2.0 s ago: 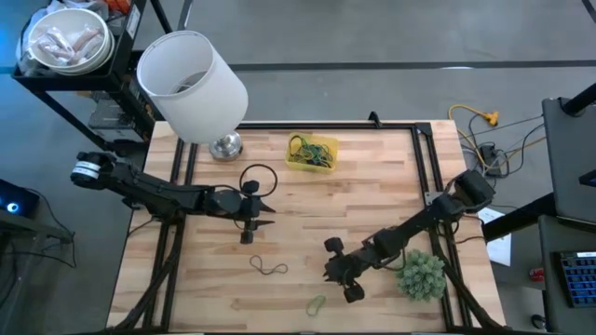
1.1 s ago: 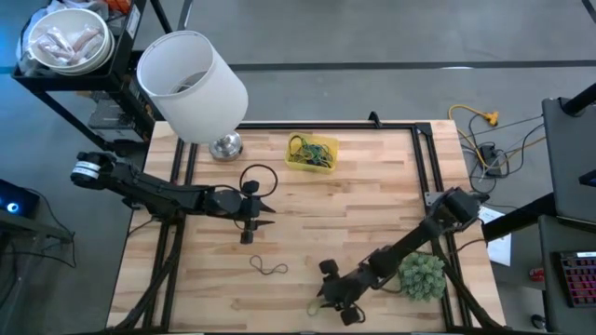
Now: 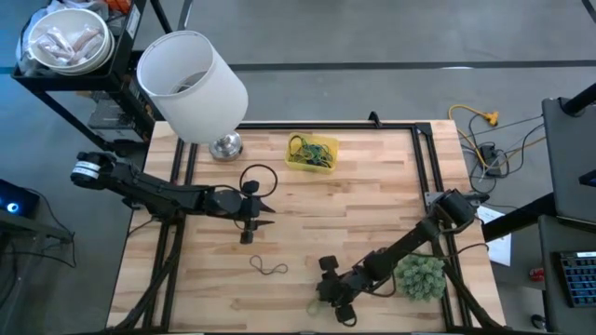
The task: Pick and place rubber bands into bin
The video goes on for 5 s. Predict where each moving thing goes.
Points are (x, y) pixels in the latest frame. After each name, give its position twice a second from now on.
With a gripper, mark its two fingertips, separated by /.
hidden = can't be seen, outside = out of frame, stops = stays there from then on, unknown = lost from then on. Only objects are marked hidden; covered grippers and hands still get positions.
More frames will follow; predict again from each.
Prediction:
light green rubber band: (316, 305) (317, 303) (311, 270) (307, 221) (306, 174) (308, 160) (309, 149) (311, 152) stops
robot's left gripper: (275, 212)/(274, 220) (275, 212)/(274, 220) (275, 212)/(274, 220) (275, 212)/(274, 220) (276, 211)/(275, 220) (277, 211)/(277, 219) (277, 211)/(277, 219) (277, 210)/(277, 219) (277, 211)/(277, 219) (277, 211)/(276, 219) (277, 236)/(275, 244)
robot's right gripper: (320, 298)/(317, 290) (321, 293)/(321, 293) (315, 273)/(315, 273) (309, 216)/(309, 216) (314, 159)/(314, 159) (322, 141)/(322, 141) (328, 135)/(328, 135) (328, 141)/(328, 141) (321, 148)/(323, 145) (318, 151)/(322, 145) (307, 188)/(307, 180)

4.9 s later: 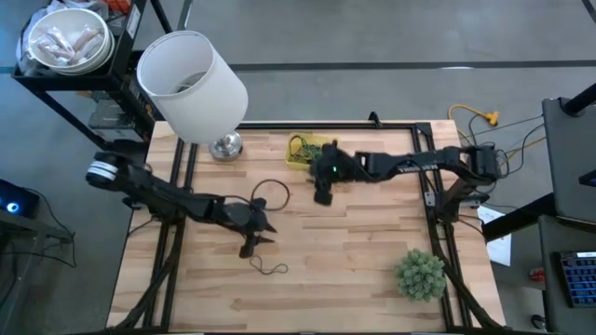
dark rubber band: (268, 266) (268, 266) (268, 266) (269, 266) (269, 266) (269, 266) (270, 263) (273, 248) (277, 223) (282, 197) (290, 165)
robot's left gripper: (276, 231)/(274, 239) (285, 250)/(283, 258) (289, 258)/(286, 266) (290, 261)/(287, 269) (286, 260)/(284, 268) (281, 261)/(280, 265) (283, 257)/(283, 257) (283, 236)/(283, 236) (282, 222)/(282, 222) (283, 190)/(283, 190) (290, 149)/(290, 149)
robot's right gripper: (308, 178)/(309, 171) (311, 226)/(310, 219) (318, 244)/(316, 238) stops

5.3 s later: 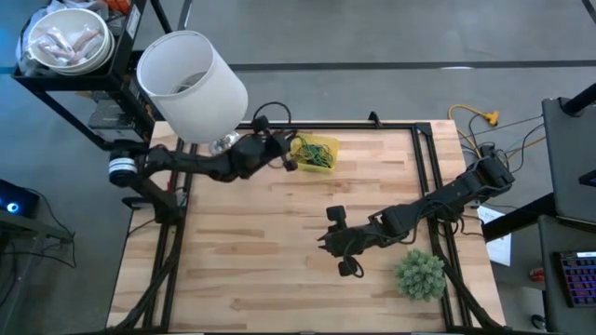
dark rubber band: (294, 144) (301, 148) (307, 151) stops
robot's left gripper: (294, 130)/(294, 130) (310, 134)/(310, 134) (310, 136)/(310, 136) (309, 136)/(312, 141) (299, 149)/(302, 155) (272, 181)/(273, 189) (246, 201)/(246, 209) (227, 200)/(227, 208) (219, 192)/(220, 200) (228, 201)/(228, 208) (232, 195)/(232, 202)
robot's right gripper: (319, 245)/(318, 241) (320, 245)/(319, 241) (321, 245)/(320, 241) (320, 245)/(319, 241) (313, 243)/(312, 238) (321, 232)/(320, 227) (337, 223)/(336, 217) (359, 216)/(358, 211) (375, 209)/(374, 204) (378, 218)/(376, 213) (374, 203)/(373, 199)

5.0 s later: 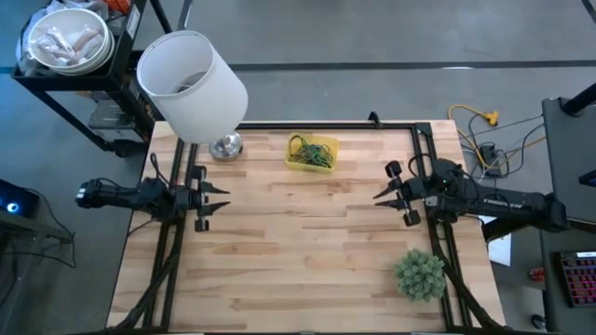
robot's right gripper: (374, 203)/(373, 199) (370, 198)/(370, 194) (370, 199)/(369, 195) (370, 199)/(369, 195) (370, 199)/(369, 195) (370, 199)/(369, 195) (374, 209)/(373, 205) (384, 206)/(383, 202) (386, 210)/(386, 207) (378, 208)/(378, 206) (377, 204)/(377, 202)

